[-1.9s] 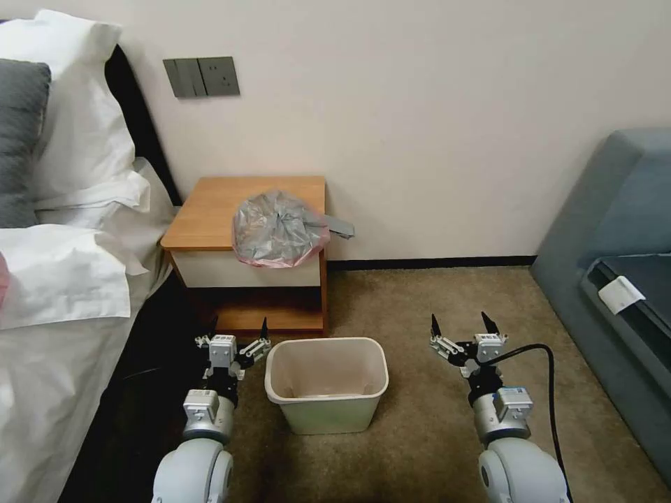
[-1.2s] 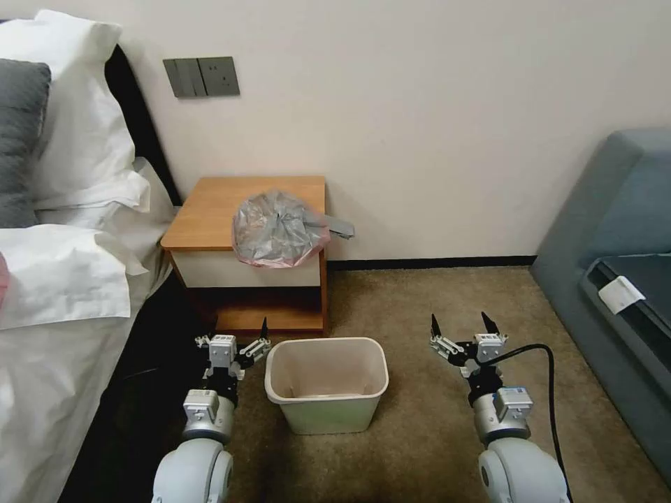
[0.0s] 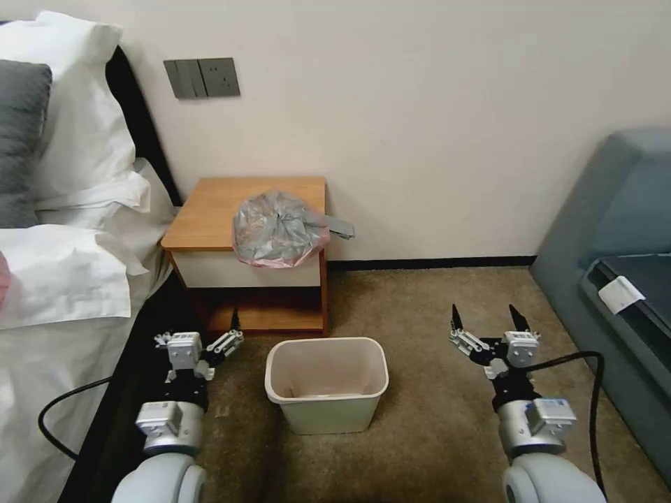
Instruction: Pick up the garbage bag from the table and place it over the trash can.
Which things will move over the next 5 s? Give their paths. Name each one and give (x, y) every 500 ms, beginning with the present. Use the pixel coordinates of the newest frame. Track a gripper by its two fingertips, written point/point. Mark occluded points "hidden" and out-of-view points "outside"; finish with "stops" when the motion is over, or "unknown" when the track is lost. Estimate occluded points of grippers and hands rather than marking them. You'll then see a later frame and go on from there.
gray garbage bag with pink drawstring: (283, 228) (283, 228) (283, 228) (283, 228) (283, 228) (283, 228) (283, 228) (283, 228) (275, 299) (273, 345) (272, 392)
robot's left gripper: (179, 308)/(234, 306) (125, 310)/(193, 306) (135, 315)/(200, 310) (131, 320)/(197, 315) (124, 320)/(193, 316) (114, 321)/(185, 315) (111, 320)/(183, 313) (115, 320)/(186, 314) (121, 313)/(192, 307) (116, 308)/(186, 302) (116, 310)/(184, 302)
robot's right gripper: (510, 308)/(455, 307) (546, 295)/(481, 291) (497, 322)/(446, 321) (445, 311)/(419, 292) (384, 265)/(394, 227) (346, 258)/(352, 225) (339, 237)/(342, 214) (341, 230)/(341, 225) (341, 266)/(341, 266) (334, 335)/(334, 335) (352, 363)/(343, 352)

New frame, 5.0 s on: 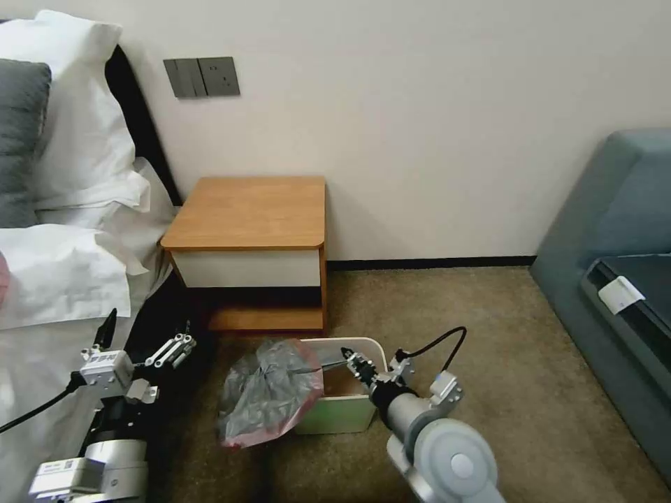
gray garbage bag with pink drawstring: (272, 392) (276, 390) (280, 389) (284, 390) (285, 389) (285, 389) (292, 388) (298, 385) (303, 382) (308, 378) (306, 376)
robot's left gripper: (116, 310)/(184, 302) (143, 320)/(205, 312) (229, 367)/(261, 360) (247, 377)/(267, 372) (244, 372)/(265, 367) (233, 368)/(256, 361) (248, 366)/(269, 359) (259, 361)/(279, 356) (265, 359)/(285, 355) (271, 358)/(290, 355) (268, 365)/(285, 362)
robot's right gripper: (352, 363)/(343, 352) (416, 358)/(393, 326) (460, 362)/(433, 325) (460, 367)/(434, 329) (459, 371)/(431, 334) (449, 372)/(422, 336) (451, 375)/(423, 339) (449, 378)/(422, 342) (449, 380)/(423, 343) (452, 389)/(426, 352) (451, 391)/(425, 354)

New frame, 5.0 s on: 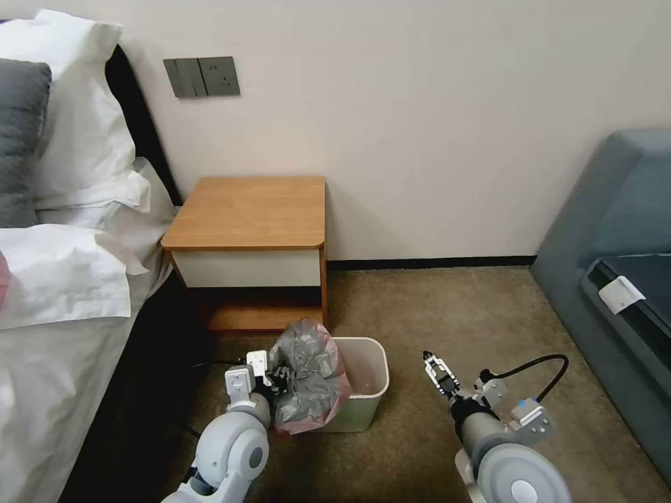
gray garbage bag with pink drawstring: (306, 376) (307, 375) (303, 370) (299, 365) (298, 361) (300, 360) (303, 357) (305, 353) (308, 349) (317, 337) (324, 329)
pale green trash can: (327, 382) (329, 384) (326, 373) (324, 363) (323, 357) (324, 356) (324, 353) (323, 349) (322, 346) (327, 344) (330, 342)
robot's left gripper: (268, 365)/(285, 362) (274, 367)/(283, 365) (268, 340)/(271, 339) (266, 333)/(269, 333) (263, 331)/(267, 331) (267, 331)/(270, 331) (267, 330)/(271, 330) (267, 329)/(270, 328) (264, 328)/(267, 328) (269, 329)/(272, 329) (270, 328)/(273, 328)
robot's right gripper: (451, 391)/(425, 354) (453, 392)/(428, 354) (419, 329)/(388, 311) (340, 356)/(306, 359) (352, 335)/(312, 341) (336, 329)/(304, 336) (322, 329)/(302, 335) (315, 339)/(312, 340) (331, 307)/(331, 307) (355, 270)/(355, 270) (380, 271)/(373, 271)

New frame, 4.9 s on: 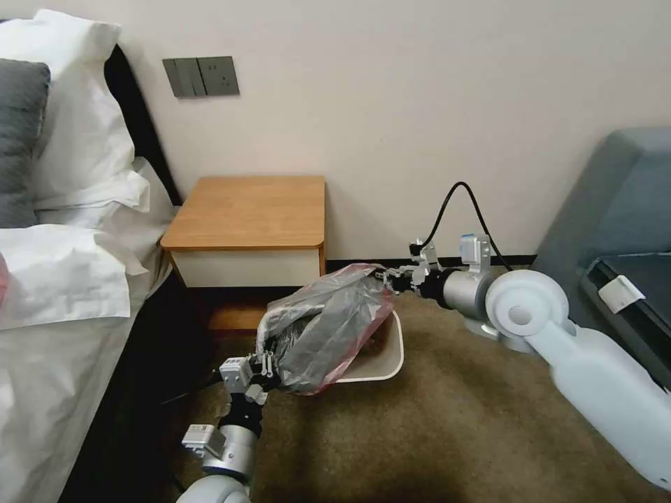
gray garbage bag with pink drawstring: (324, 328) (325, 331) (326, 334) (323, 335) (317, 329) (314, 323) (312, 319) (312, 318) (314, 318) stops
pale green trash can: (330, 343) (327, 341) (325, 339) (321, 333) (315, 326) (312, 321) (310, 317) (311, 318) stops
robot's left gripper: (270, 328)/(273, 327) (267, 326)/(270, 325) (264, 323)/(267, 323) (262, 322)/(265, 321) (259, 318)/(262, 317) (253, 324)/(256, 323) (258, 322)/(260, 321) (258, 323)/(261, 321) (262, 321)/(264, 320) (259, 318)/(261, 317) (262, 316)/(264, 314)
robot's right gripper: (374, 271)/(370, 271) (406, 285)/(384, 282) (430, 299)/(392, 296) (432, 319)/(394, 318) (428, 334)/(389, 336) (411, 312)/(393, 290) (385, 303)/(381, 273) (377, 290)/(375, 279) (376, 287)/(376, 287) (384, 312)/(384, 312) (384, 317)/(384, 316)

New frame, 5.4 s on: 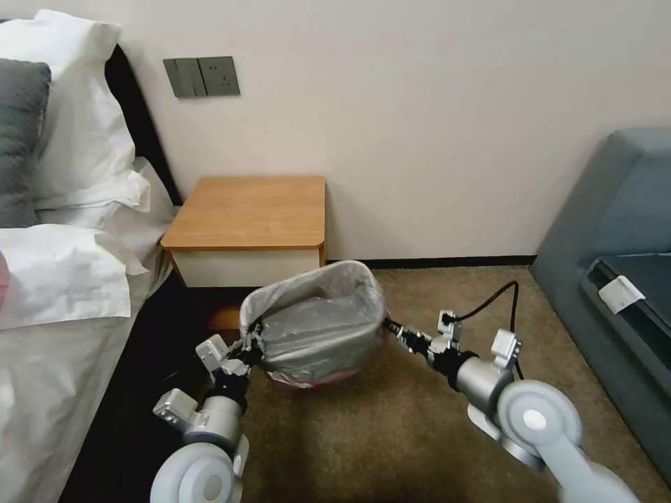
gray garbage bag with pink drawstring: (313, 324) (300, 327) (309, 330) (319, 334) (326, 335) (322, 342) (319, 372) (333, 401) (340, 400) (339, 396) (339, 393)
pale green trash can: (312, 322) (300, 326) (310, 330) (319, 334) (327, 336) (323, 343) (320, 373) (333, 401) (340, 400) (339, 396) (339, 393)
robot's left gripper: (257, 316)/(259, 315) (245, 315)/(247, 314) (266, 317)/(269, 317) (266, 316)/(269, 316) (269, 311)/(272, 311) (266, 316)/(269, 315) (261, 356)/(264, 355) (282, 383)/(284, 382) (274, 386)/(297, 380) (235, 361)/(279, 351) (184, 341)/(241, 338)
robot's right gripper: (388, 322)/(384, 320) (415, 283)/(391, 287) (318, 331)/(312, 344) (300, 332)/(300, 332) (304, 324)/(303, 324) (307, 323)/(307, 323) (361, 274)/(357, 276) (425, 248)/(393, 259) (435, 248)/(385, 265) (435, 260)/(385, 275) (487, 344)/(430, 350)

